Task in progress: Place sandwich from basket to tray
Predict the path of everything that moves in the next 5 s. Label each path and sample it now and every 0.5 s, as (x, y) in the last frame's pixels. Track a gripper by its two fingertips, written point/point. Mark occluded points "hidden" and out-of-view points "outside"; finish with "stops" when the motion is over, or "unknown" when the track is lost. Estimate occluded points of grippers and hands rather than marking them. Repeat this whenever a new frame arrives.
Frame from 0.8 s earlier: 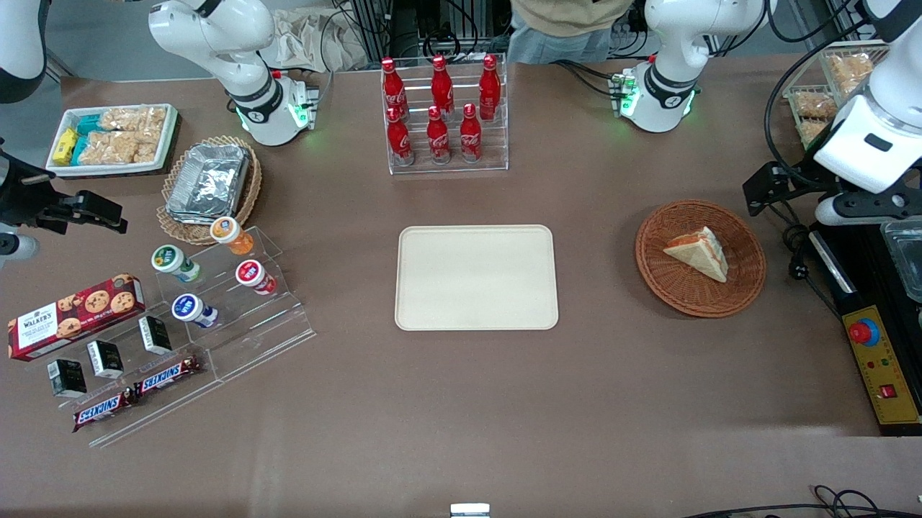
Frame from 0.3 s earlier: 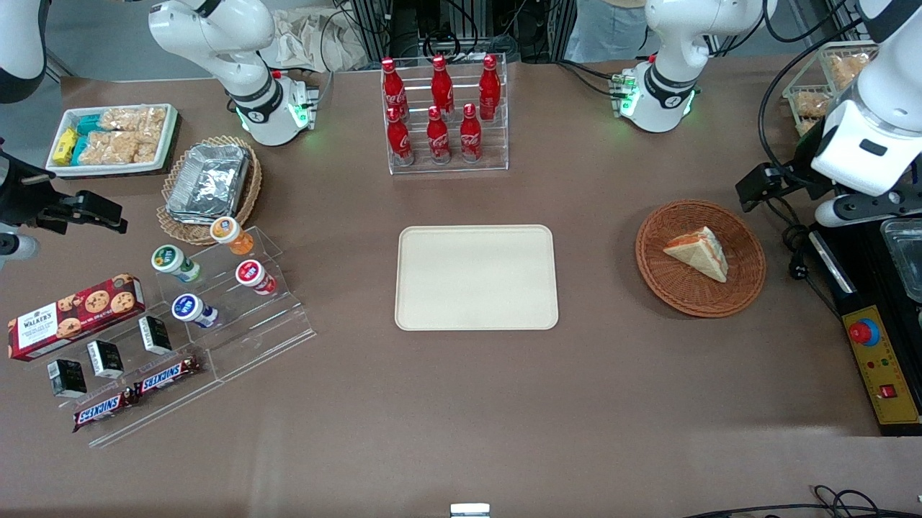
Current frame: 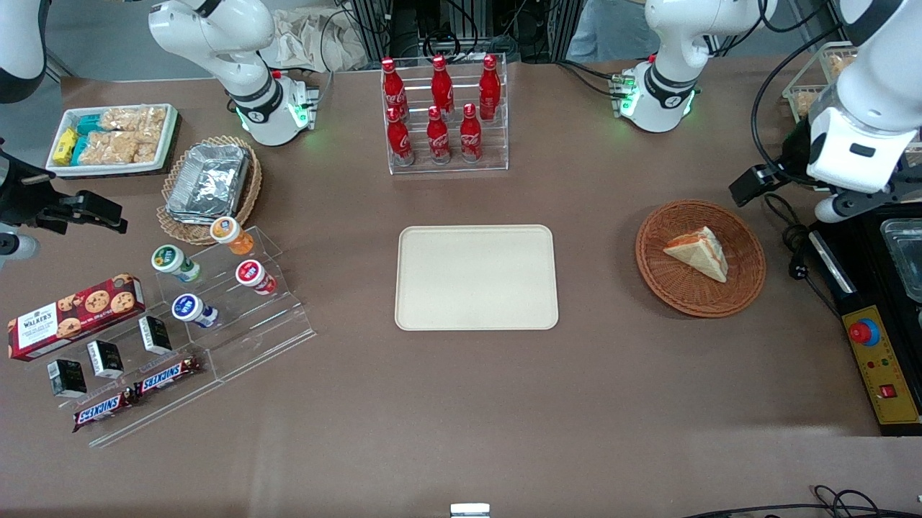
triangular sandwich: (699, 253) (699, 253) (699, 253) (699, 253) (699, 255) (700, 257) (701, 259) (701, 260) (699, 245) (668, 236) (601, 242)
gripper: (739, 203)/(791, 182) (727, 191)/(761, 160) (741, 200)/(768, 168) (713, 227)/(736, 197) (695, 252)/(715, 223) (688, 260)/(707, 232) (684, 263)/(698, 240) (693, 260)/(699, 249) (702, 237)/(708, 228) (654, 220)/(666, 216) (578, 211)/(590, 210)

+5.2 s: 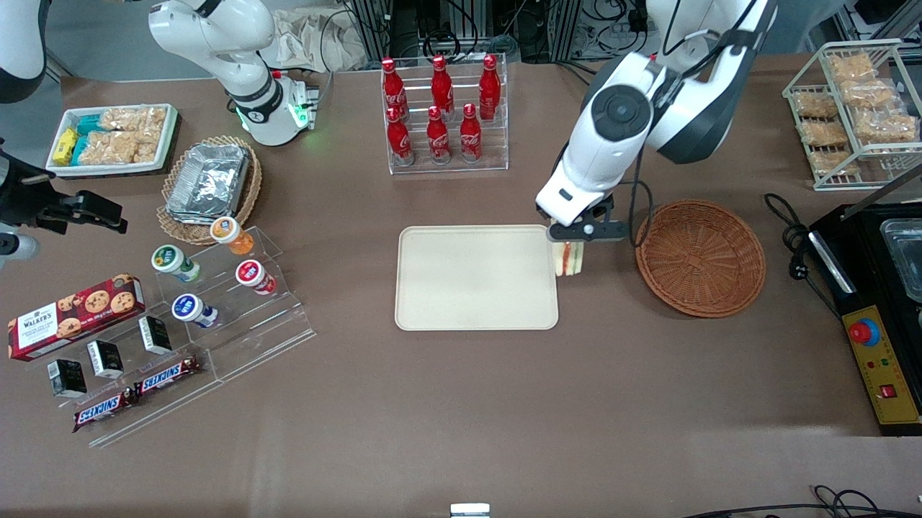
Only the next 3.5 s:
triangular sandwich: (568, 245) (549, 266) (542, 265) stops
gripper: (558, 223)/(570, 222) (541, 248)/(551, 248) (536, 248)/(546, 248) (528, 249)/(547, 250) (521, 250)/(557, 253) (547, 232)/(593, 234) (656, 243)/(709, 247) (749, 239)/(806, 237)

